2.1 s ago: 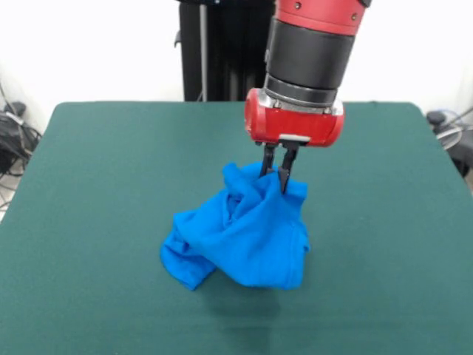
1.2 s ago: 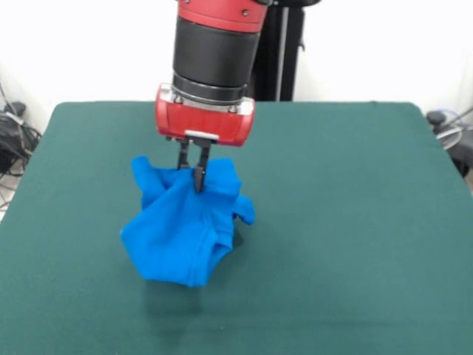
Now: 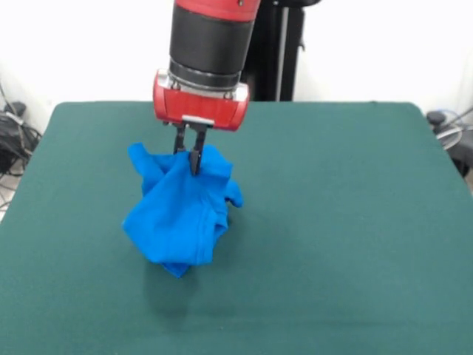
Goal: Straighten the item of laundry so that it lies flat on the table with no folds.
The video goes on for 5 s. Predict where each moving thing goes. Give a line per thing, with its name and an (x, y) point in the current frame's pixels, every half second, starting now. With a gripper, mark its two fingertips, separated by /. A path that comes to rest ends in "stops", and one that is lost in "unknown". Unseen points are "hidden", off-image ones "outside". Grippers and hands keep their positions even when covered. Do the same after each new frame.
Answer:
blue shirt: (182, 209) (198, 225) (225, 233) (220, 243) (214, 258) (213, 270) (269, 288) (362, 312) (393, 314) (327, 295) (205, 260)
gripper: (188, 169)/(188, 169) (208, 187)/(208, 187) (263, 208)/(263, 208) (256, 222)/(256, 222) (248, 244)/(248, 244) (230, 257)/(230, 257) (313, 290)/(313, 290) (449, 307)/(449, 307) outside (397, 260)/(397, 260) (186, 200)/(186, 200)

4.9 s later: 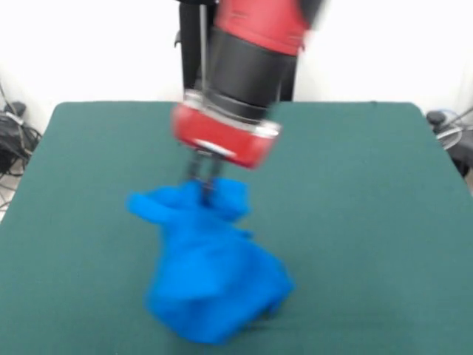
blue shirt: (211, 262) (149, 241) (162, 246) (193, 247) (251, 245) (272, 247) (274, 247) (288, 251) (299, 263) stops
gripper: (188, 201)/(188, 201) (127, 176)/(127, 176) (159, 188)/(159, 188) (219, 205)/(219, 205) (299, 205)/(299, 205) (312, 205)/(312, 205) (313, 206)/(313, 206) (355, 210)/(345, 209) (394, 229)/(363, 226) (452, 264)/(416, 261) (442, 307)/(403, 303)

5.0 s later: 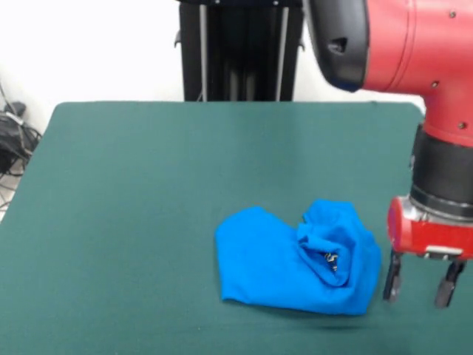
gripper: (444, 304)/(406, 300) (402, 320)/(364, 314) (391, 315)/(352, 309) (401, 300)/(360, 293) (414, 261)/(371, 255) (383, 242)/(342, 235) (344, 235)/(306, 228) (335, 250)/(298, 242) (341, 263)/(306, 257) (345, 265)/(310, 259) (346, 265)/(311, 258)

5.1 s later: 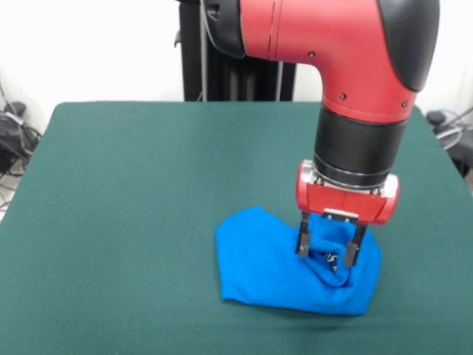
gripper: (346, 264)/(311, 257) (340, 254)/(304, 247) (337, 241)/(301, 234) (336, 241)/(300, 234) (330, 242)/(295, 235) (327, 240)/(294, 233) (326, 238)/(293, 231) (325, 238)/(292, 231) (326, 238)/(293, 231) (333, 242)/(301, 236) (331, 244)/(301, 238)

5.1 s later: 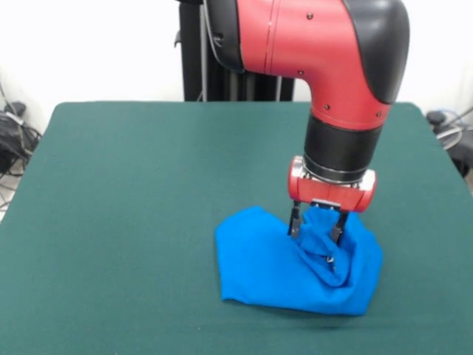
blue shirt: (299, 263) (299, 263) (299, 263) (299, 263) (298, 263) (298, 263) (297, 263) (297, 268) (313, 299) (318, 328) (318, 340)
gripper: (331, 244)/(301, 238) (330, 245)/(300, 239) (330, 245)/(300, 239) (328, 244)/(301, 239) (314, 241)/(314, 241) (314, 241)/(314, 241) (316, 242)/(316, 242) (323, 252)/(323, 252) (343, 293)/(343, 293) outside outside

